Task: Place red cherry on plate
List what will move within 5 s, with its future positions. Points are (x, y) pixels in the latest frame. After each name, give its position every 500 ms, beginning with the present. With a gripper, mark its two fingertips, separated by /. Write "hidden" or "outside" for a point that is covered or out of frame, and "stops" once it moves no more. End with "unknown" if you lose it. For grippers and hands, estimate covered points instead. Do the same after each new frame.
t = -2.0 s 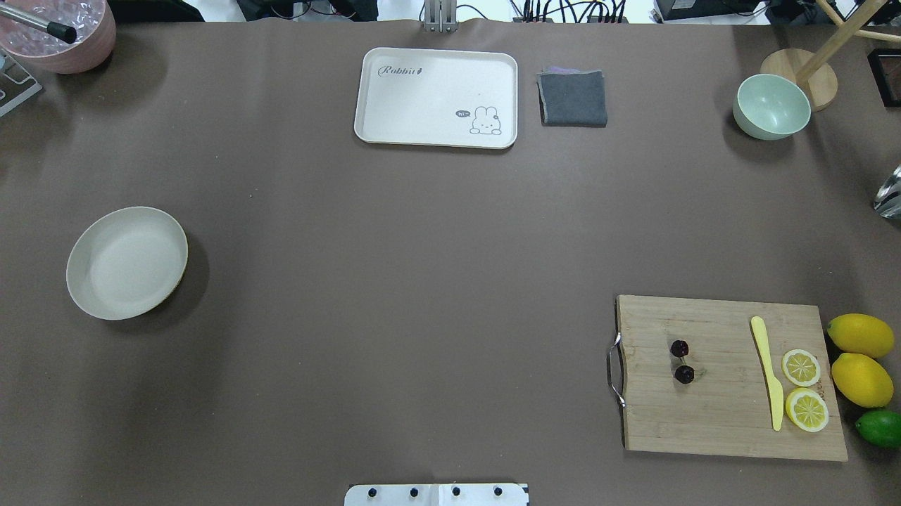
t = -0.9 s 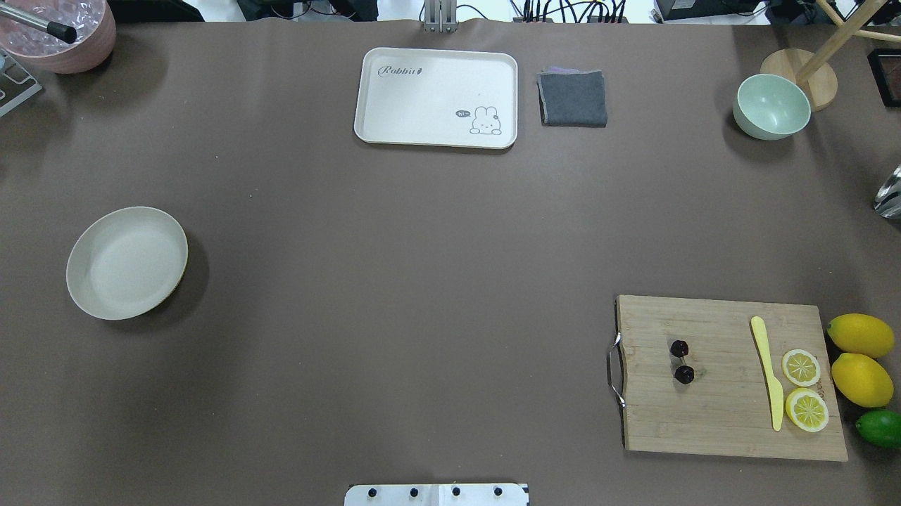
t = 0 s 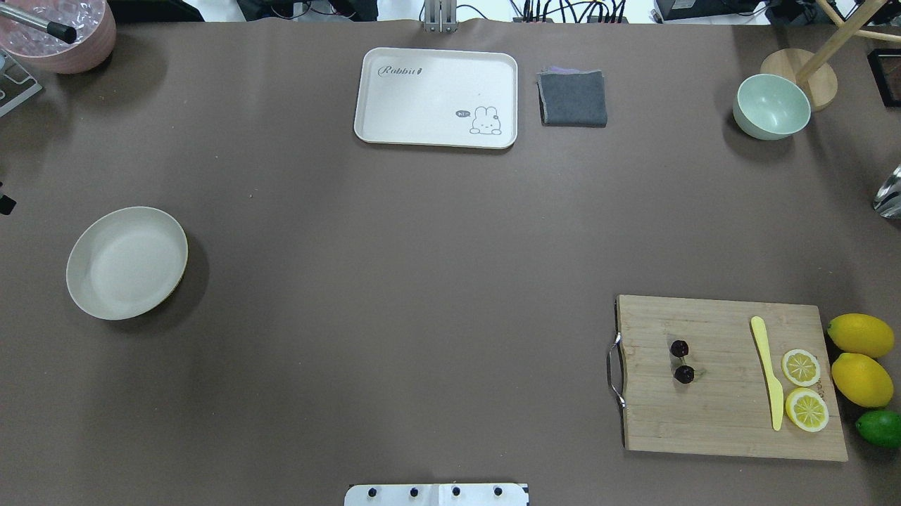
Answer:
round cream plate: (127, 263) (127, 263) (127, 263) (127, 263) (127, 263) (124, 280) (147, 270) (204, 219) (308, 251) (371, 285) (399, 299)
robot's left gripper: outside/(6, 210) outside (7, 253)/(52, 261) (40, 270)/(81, 277) (57, 268)/(87, 272) (74, 272)/(76, 272) (91, 263)/(93, 263) (142, 219)/(144, 219) (248, 251)/(250, 250) (313, 294)/(316, 294) (337, 298)/(340, 298)

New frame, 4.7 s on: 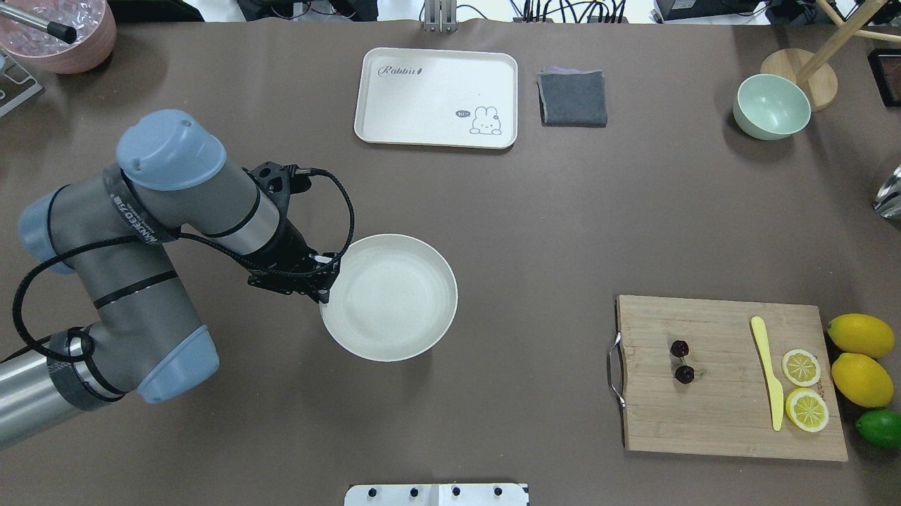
round cream plate: (389, 297) (406, 301) (420, 304) (427, 306) stops
robot's left gripper: (322, 296)/(325, 296) (347, 300)/(349, 300) (361, 302)/(364, 302) (368, 306)/(377, 305) (320, 269)/(365, 260) (187, 189)/(238, 180) outside/(31, 186) outside outside outside outside
robot's right gripper: outside outside outside outside outside outside outside outside outside outside (836, 271)/outside

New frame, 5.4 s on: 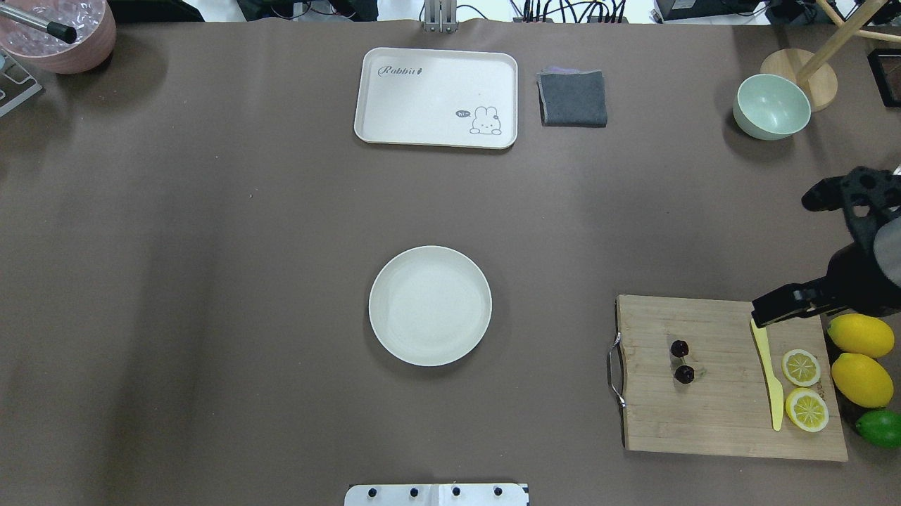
pair of dark red cherries: (683, 361) (683, 361) (683, 361) (683, 361) (681, 363) (682, 361) (687, 326) (706, 244) (713, 198) (669, 205) (558, 237)
robot's right gripper: (760, 317)/(825, 306) (679, 349)/(739, 336) (657, 355)/(711, 342) (665, 366)/(711, 356) (657, 375)/(693, 368) (667, 374)/(680, 371) (673, 336)/(686, 335) (691, 244)/(706, 243) (714, 188)/(730, 188) (656, 209)/(673, 207) (549, 242)/(564, 241)

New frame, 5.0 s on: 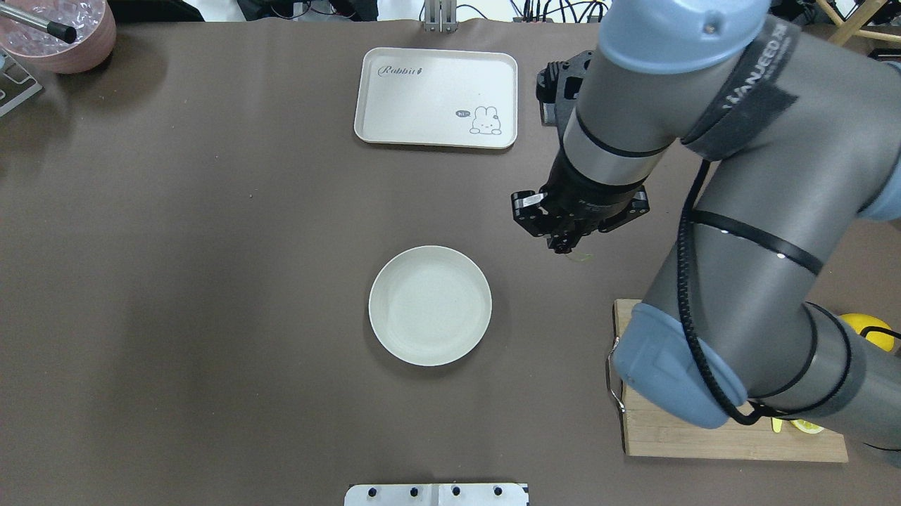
pair of dark red cherries: (562, 238) (495, 233) hidden hidden hidden hidden hidden hidden (434, 318) stops
robot's right gripper: (554, 241)/(569, 240) (486, 243)/(500, 241) (450, 232)/(464, 230) (403, 259)/(415, 257) (400, 274)/(412, 271) (428, 286)/(440, 283) (419, 299)/(430, 296) (422, 317)/(434, 314) (402, 312)/(447, 300) (471, 280)/(533, 265) (635, 239)/(693, 219)

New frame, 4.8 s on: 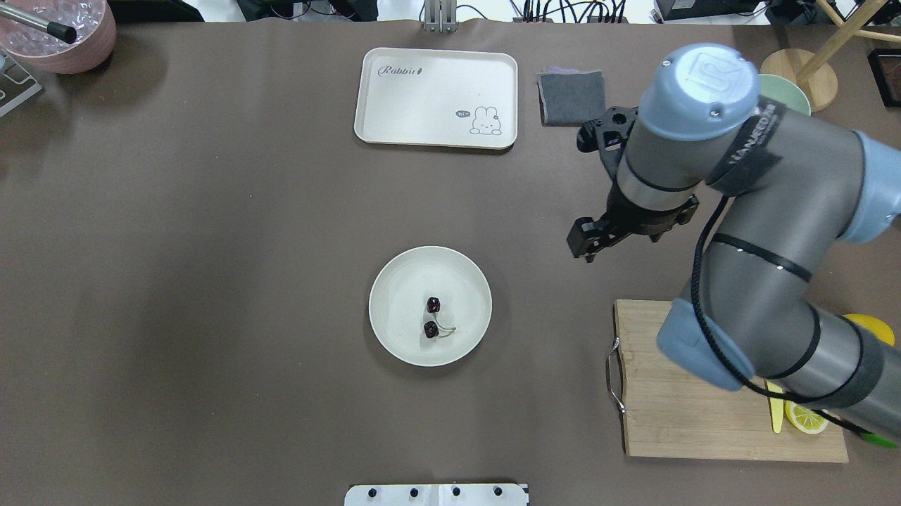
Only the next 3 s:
robot's right gripper: (582, 256)/(642, 238) (726, 209)/(781, 188) (851, 197)/(900, 178) outside outside outside outside

